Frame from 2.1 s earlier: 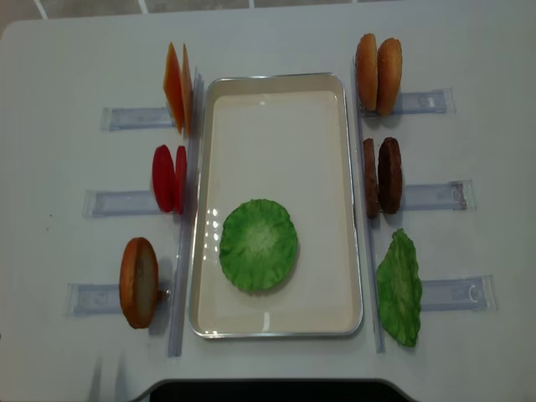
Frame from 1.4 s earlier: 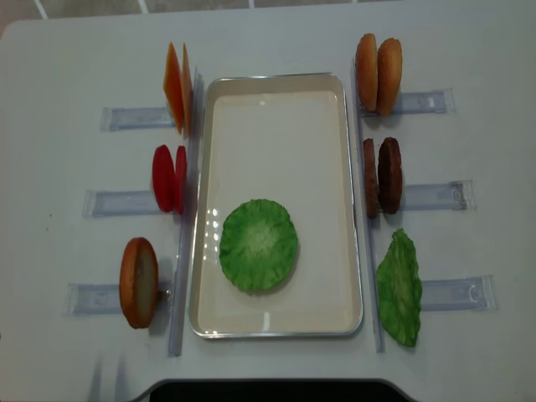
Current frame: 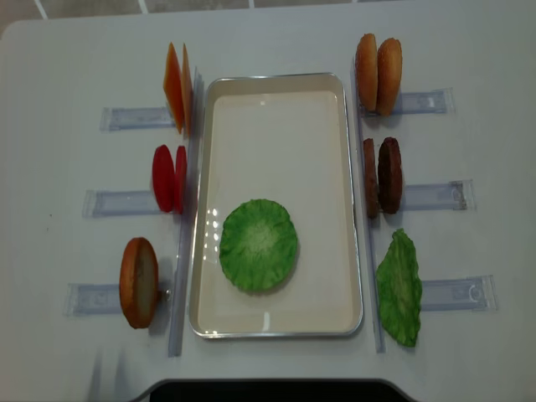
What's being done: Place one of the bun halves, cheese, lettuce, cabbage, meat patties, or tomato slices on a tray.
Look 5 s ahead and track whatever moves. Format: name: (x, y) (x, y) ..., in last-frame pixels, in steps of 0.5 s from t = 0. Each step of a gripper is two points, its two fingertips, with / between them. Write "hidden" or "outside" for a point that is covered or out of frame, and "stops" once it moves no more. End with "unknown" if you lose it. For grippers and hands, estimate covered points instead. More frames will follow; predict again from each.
black robot gripper: outside outside (42, 163)/(62, 154) (77, 147)/(99, 141) (109, 143)/(134, 140) (154, 143)/(180, 142) (167, 159)/(193, 158) (169, 179)/(193, 179) (169, 184)/(192, 185) (171, 186)/(190, 186) (177, 182)/(183, 181)

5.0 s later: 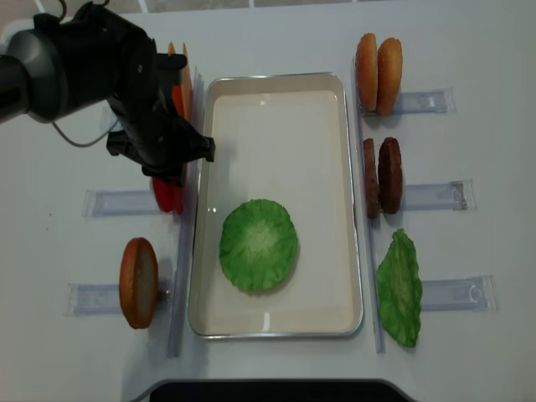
red tomato slice: (180, 179) (185, 150) (186, 142) (187, 149) (198, 156) (219, 163) (191, 199) (184, 217) (203, 212) (233, 196) (249, 200)
black robot gripper: (177, 184)/(183, 184) (182, 155)/(189, 154) (184, 148)/(190, 146) (185, 155)/(191, 153) (196, 162)/(202, 160) (215, 169)/(220, 167) (186, 204)/(192, 202) (179, 224)/(185, 222) (197, 219)/(203, 216) (226, 202)/(231, 198) (241, 205)/(246, 200)

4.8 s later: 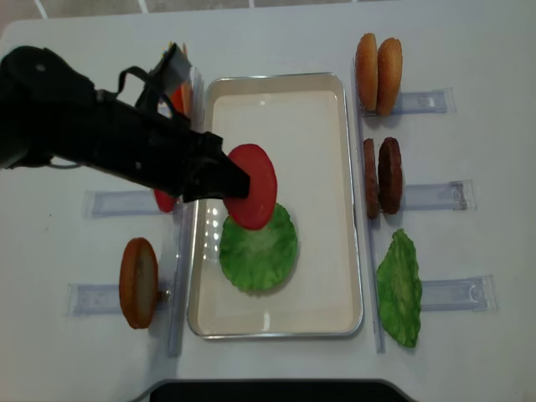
red tomato slice: (250, 187) (248, 213) (252, 221) (256, 224) (257, 229) (255, 236) (251, 241) (248, 241) (245, 241) (246, 243) (246, 252)
black robot gripper: (243, 192)/(249, 187) (240, 217)/(246, 212) (244, 224)/(250, 219) (248, 226)/(254, 221) (249, 231)/(255, 226) (248, 237)/(254, 232) (243, 242)/(254, 234) (235, 243)/(251, 230) (228, 240)/(246, 224) (221, 245)/(240, 229) (212, 263)/(234, 250)

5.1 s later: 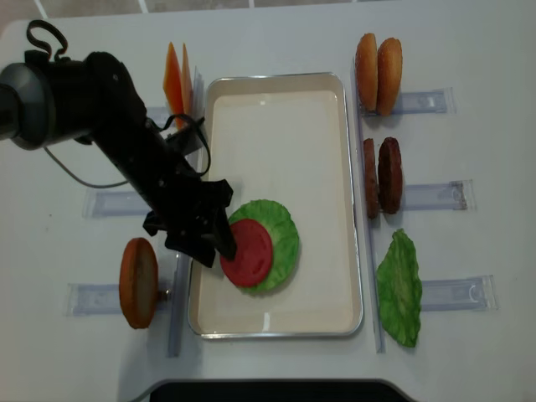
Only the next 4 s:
black robot gripper: (210, 265)/(233, 254) (209, 239)/(232, 231) (162, 143)/(188, 147) (77, 116)/(106, 116) (21, 151)/(51, 147) (3, 304)/(17, 284) (21, 380)/(21, 323) (13, 389)/(14, 328) (5, 397)/(7, 333)

